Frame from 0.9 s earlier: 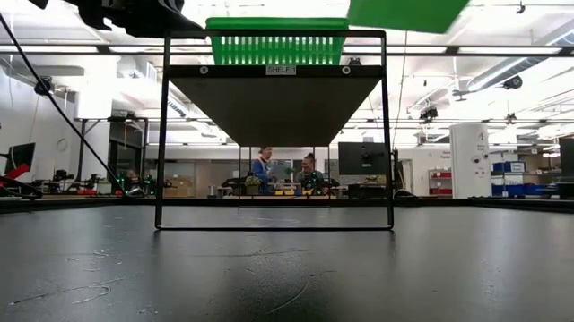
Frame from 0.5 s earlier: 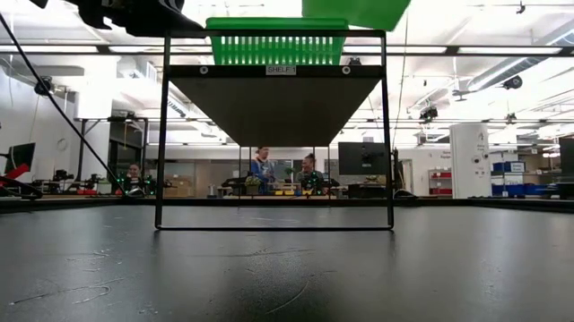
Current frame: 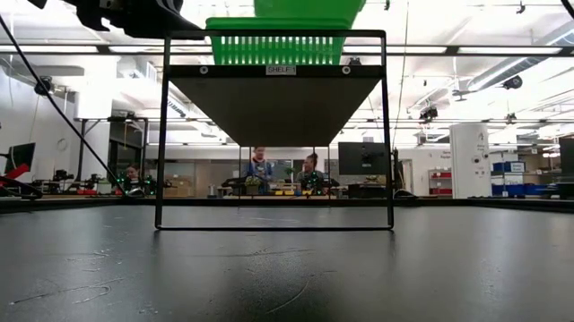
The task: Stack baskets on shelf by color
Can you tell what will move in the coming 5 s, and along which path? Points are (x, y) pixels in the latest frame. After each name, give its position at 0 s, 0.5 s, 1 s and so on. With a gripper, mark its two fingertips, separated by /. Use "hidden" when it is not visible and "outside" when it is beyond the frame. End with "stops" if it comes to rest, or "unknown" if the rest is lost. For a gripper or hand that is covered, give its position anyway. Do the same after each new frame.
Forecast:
green plastic basket: (311, 4) (292, 10) (287, 15) (281, 25) (277, 37) stops
left gripper: (205, 38)/(201, 30) (203, 39)/(199, 32) (203, 39)/(199, 32) (203, 39)/(199, 32) (203, 39)/(199, 32) (196, 37)/(194, 30) (180, 30)/(180, 24) (163, 28)/(165, 23) (157, 33)/(156, 28) (143, 31)/(141, 26) (131, 34)/(129, 29)
right gripper: outside outside outside outside outside outside outside (349, 6)/(349, 3) (394, 35)/(394, 30) (421, 50)/(422, 46) (449, 31)/(451, 26)

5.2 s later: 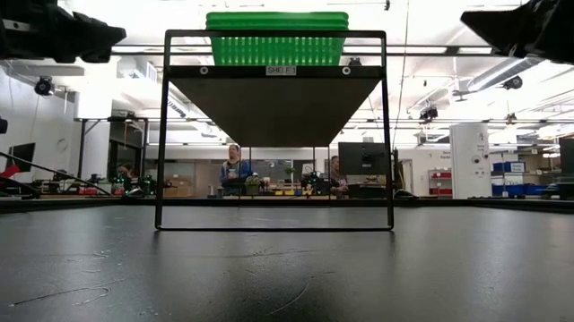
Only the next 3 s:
left gripper: (126, 36)/(125, 30) (132, 69)/(131, 65) (135, 99)/(134, 95) (138, 100)/(137, 95) (139, 106)/(138, 102) (140, 110)/(139, 105) (141, 112)/(140, 107)
right gripper: (460, 20)/(463, 14) (464, 15)/(467, 10) (460, 27)/(463, 22) (458, 33)/(461, 27) stops

